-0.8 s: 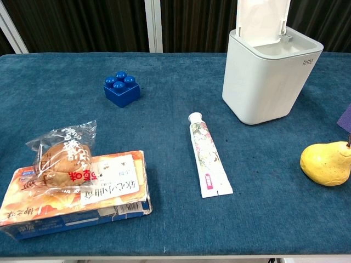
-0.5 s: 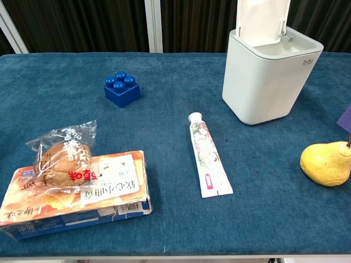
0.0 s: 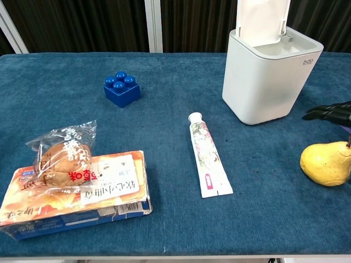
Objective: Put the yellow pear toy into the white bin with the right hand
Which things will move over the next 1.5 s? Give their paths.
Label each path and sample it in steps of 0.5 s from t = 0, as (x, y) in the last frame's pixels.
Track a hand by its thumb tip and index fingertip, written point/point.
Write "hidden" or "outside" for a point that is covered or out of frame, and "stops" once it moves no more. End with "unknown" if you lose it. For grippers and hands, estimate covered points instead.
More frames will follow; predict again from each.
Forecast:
yellow pear toy: (327, 163) (331, 125) (317, 55) hidden
black-gloved hand: (350, 156)/(302, 118) (345, 142)/(312, 99) (320, 80)/(312, 38) (309, 52)/(330, 12)

